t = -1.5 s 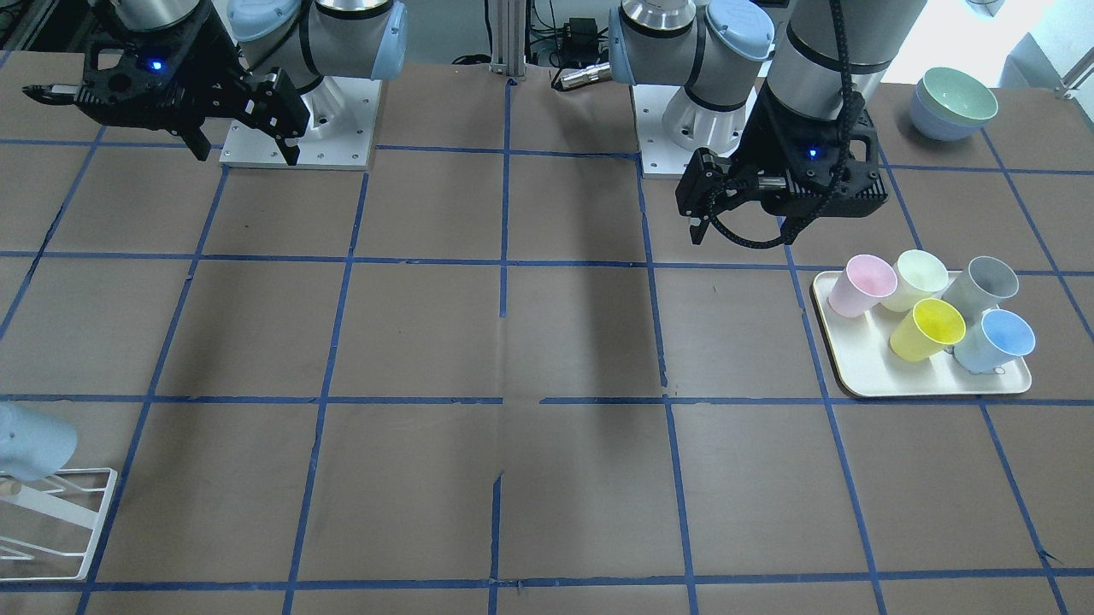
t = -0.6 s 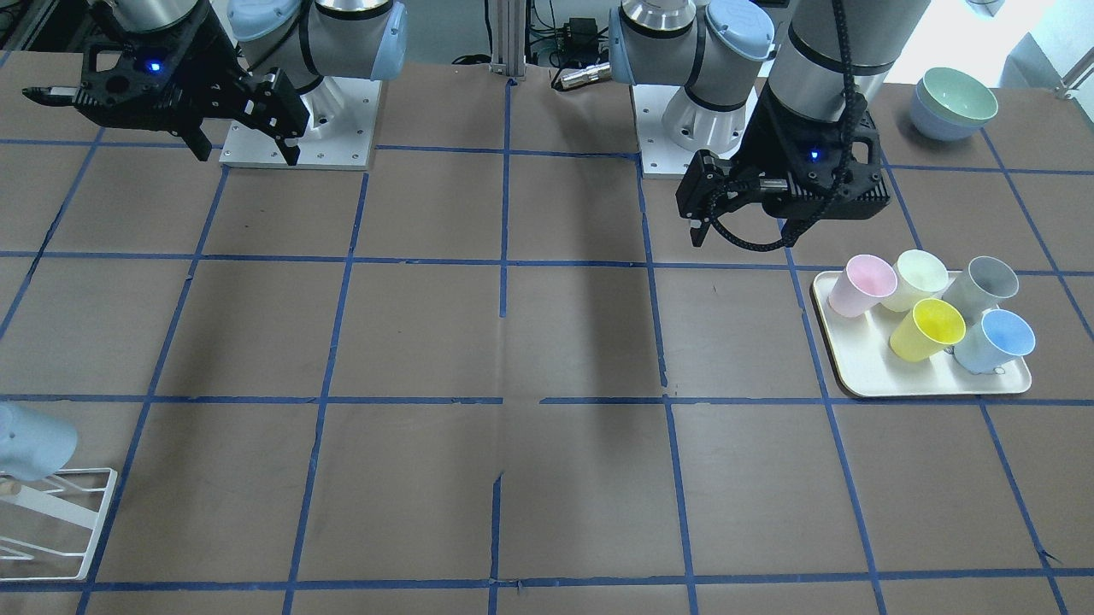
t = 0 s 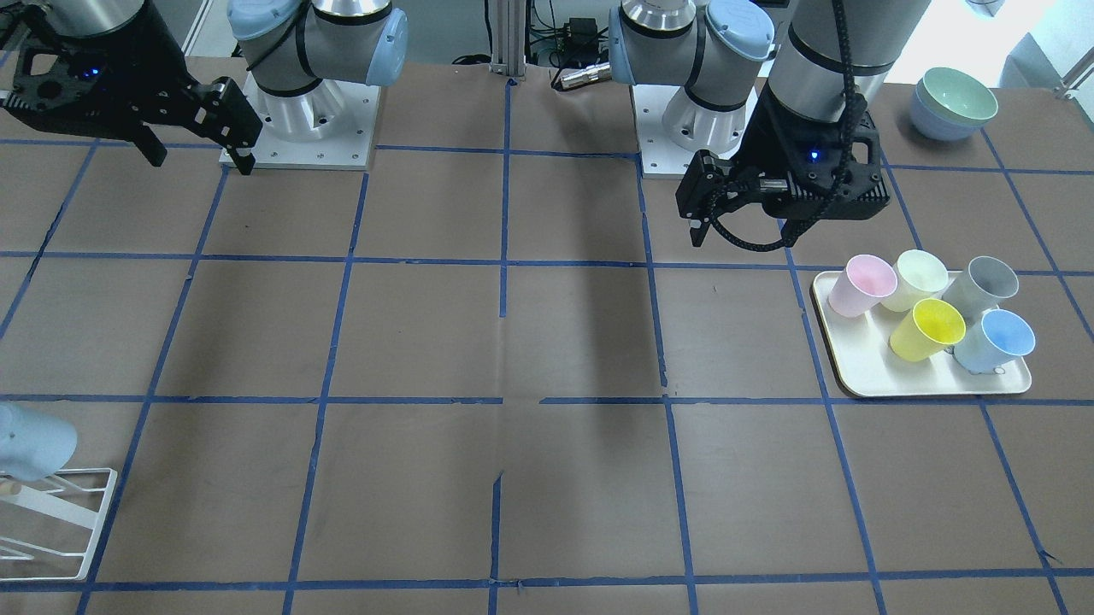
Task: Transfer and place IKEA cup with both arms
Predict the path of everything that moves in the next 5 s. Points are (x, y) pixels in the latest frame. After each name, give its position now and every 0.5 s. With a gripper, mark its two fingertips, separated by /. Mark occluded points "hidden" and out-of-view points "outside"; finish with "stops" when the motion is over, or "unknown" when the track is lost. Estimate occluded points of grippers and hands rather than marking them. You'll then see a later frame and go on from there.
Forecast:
light blue cup: (29, 441) (29, 441) (29, 441) (29, 441) (29, 441) (29, 441) (28, 443) (26, 445) (24, 441) (16, 421) (8, 401)
robot's right gripper: (236, 171)/(156, 162) (169, 208)/(87, 200) (74, 281)/outside (33, 353)/outside (40, 390)/outside (47, 410)/outside (50, 420)/outside (43, 424)/outside (34, 421)/outside outside outside

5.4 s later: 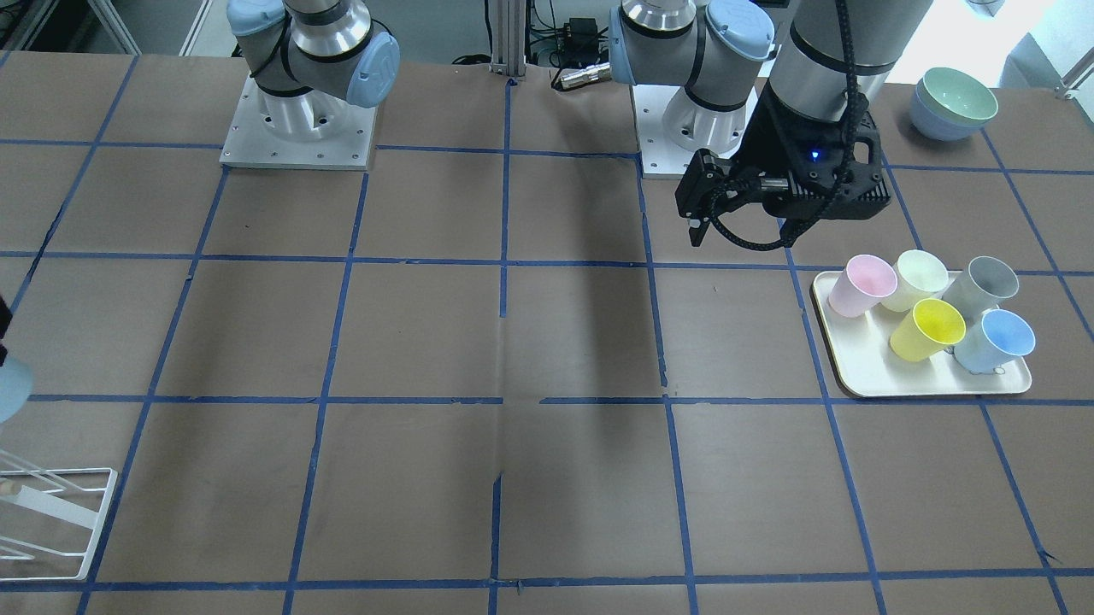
light blue cup: (2, 386) (185, 322) (369, 258) (469, 219) (490, 202) (511, 186) (522, 181) (532, 176) (537, 174) (537, 174) (561, 187)
robot's left gripper: (783, 240)/(700, 240) (772, 244)/(694, 240) (747, 262)/(683, 250) (698, 267)/(654, 239) (648, 239)/(624, 184) (594, 198)/(571, 121) (567, 188)/(542, 116) (559, 182)/(536, 120) (548, 166)/(536, 135) (545, 152)/(541, 141) (544, 148)/(543, 145)
robot's right gripper: (71, 351)/(1, 363) (276, 306)/(222, 338) (421, 231)/(389, 278) (454, 176)/(456, 226) (465, 178)/(478, 217) (490, 165)/(502, 201) (498, 156)/(508, 191) (515, 151)/(523, 186) stops

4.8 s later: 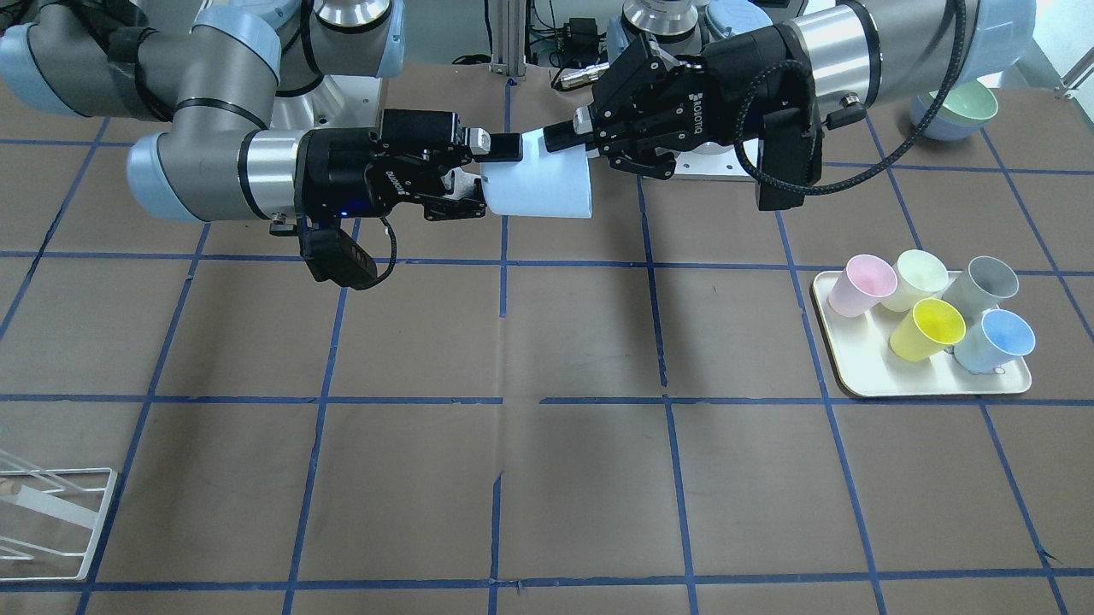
light blue cup: (537, 174) (612, 214) (687, 253) (763, 292) (859, 313) (878, 325) (884, 335) (886, 343) (881, 347) stops
robot's left gripper: (543, 147)/(542, 145) (546, 149)/(546, 147) (603, 209)/(601, 207) (737, 273)/(735, 272) (840, 296)/(838, 295) (872, 328)/(870, 328) (871, 333)/(869, 333) (864, 341)/(862, 341) (867, 349)/(854, 348) (888, 335)/(836, 333) (844, 294)/(785, 296)
robot's right gripper: (515, 150)/(524, 185) (493, 151)/(509, 197) (437, 211)/(446, 249) (418, 275)/(388, 290) (359, 307)/(302, 300) (319, 268)/(253, 250) (333, 234)/(261, 215) (303, 218)/(224, 199) (300, 211)/(221, 199) (321, 194)/(243, 188) (318, 195)/(240, 190)

